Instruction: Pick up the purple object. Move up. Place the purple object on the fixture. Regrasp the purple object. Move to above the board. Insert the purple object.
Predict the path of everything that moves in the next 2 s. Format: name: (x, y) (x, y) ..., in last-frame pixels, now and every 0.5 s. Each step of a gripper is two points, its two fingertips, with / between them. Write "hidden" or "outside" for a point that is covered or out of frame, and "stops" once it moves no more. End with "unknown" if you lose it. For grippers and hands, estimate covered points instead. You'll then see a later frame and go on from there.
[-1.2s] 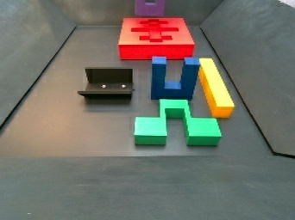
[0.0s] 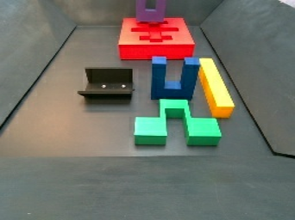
purple U-shaped block: (151, 9) (153, 10) (155, 11) (155, 13) (154, 17)
gripper: outside outside outside (139, 5)/(149, 5) (138, 11)/(148, 12)

